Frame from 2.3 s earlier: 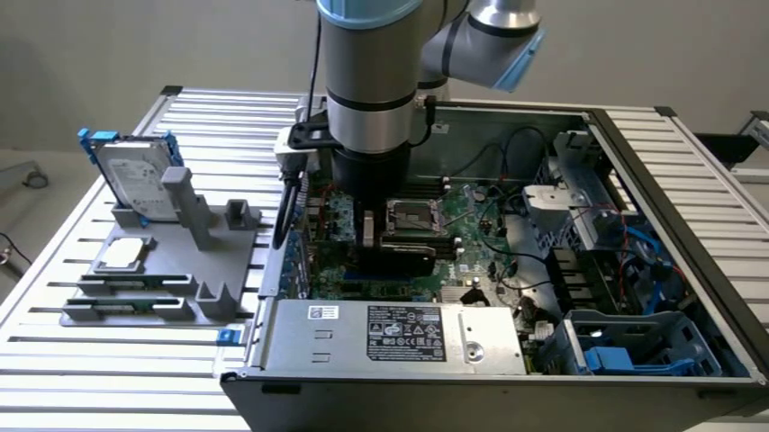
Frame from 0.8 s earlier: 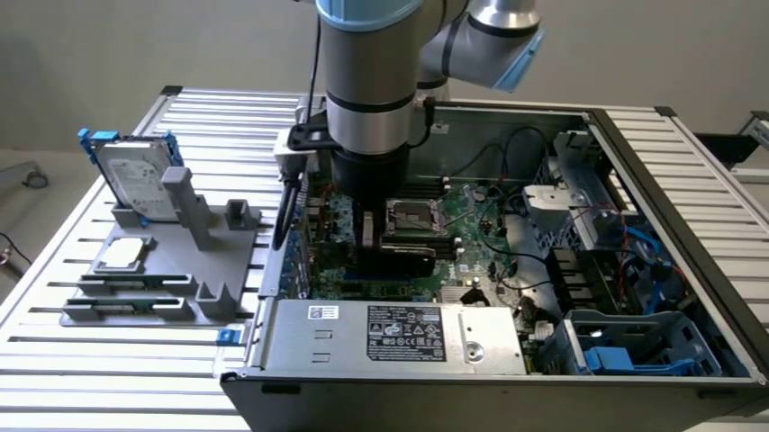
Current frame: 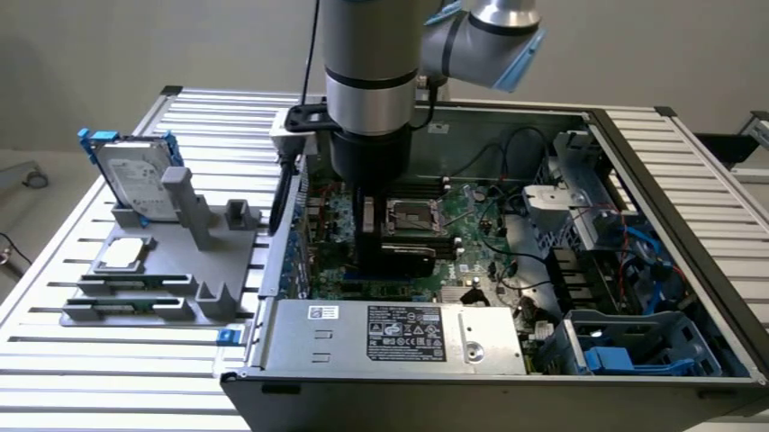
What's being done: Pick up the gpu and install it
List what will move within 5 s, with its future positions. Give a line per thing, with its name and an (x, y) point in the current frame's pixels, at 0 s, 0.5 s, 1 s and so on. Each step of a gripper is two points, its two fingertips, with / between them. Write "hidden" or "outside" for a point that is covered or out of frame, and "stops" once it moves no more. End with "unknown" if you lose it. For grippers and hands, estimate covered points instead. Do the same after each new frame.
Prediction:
gripper: (370, 232)/(370, 255) (370, 229)/(370, 245) stops

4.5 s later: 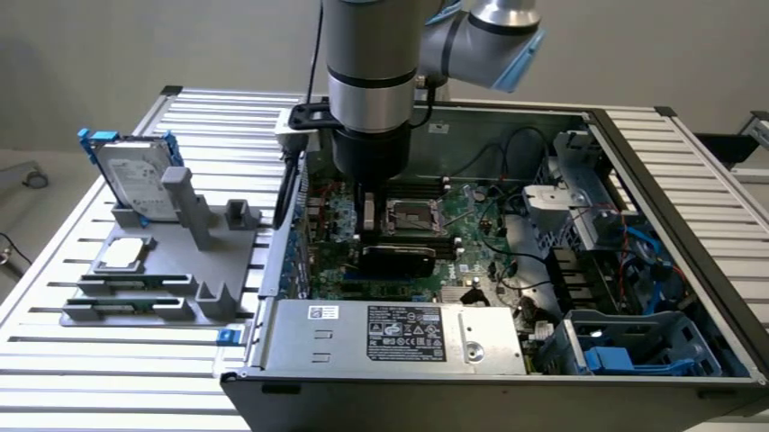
gripper: (370, 239)/(370, 239) (371, 239)/(371, 240) (371, 240)/(371, 240) (370, 241)/(370, 241) (370, 241)/(370, 241) (369, 236)/(369, 236) (364, 233)/(364, 234) (353, 233)/(353, 234) (348, 233)/(348, 233) (343, 232)/(343, 232) (339, 231)/(339, 231)

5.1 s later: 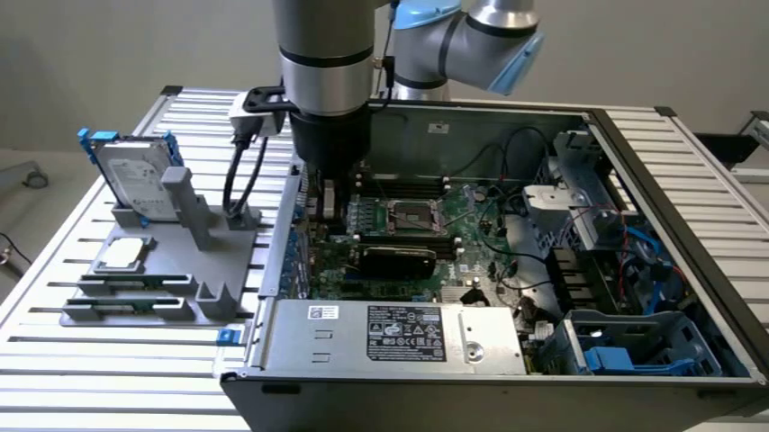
gripper: (338, 230)/(338, 231) (334, 227)/(334, 227) (331, 225)/(331, 225) (328, 222)/(328, 222) (324, 220)/(324, 220) (320, 218)/(320, 218) stops

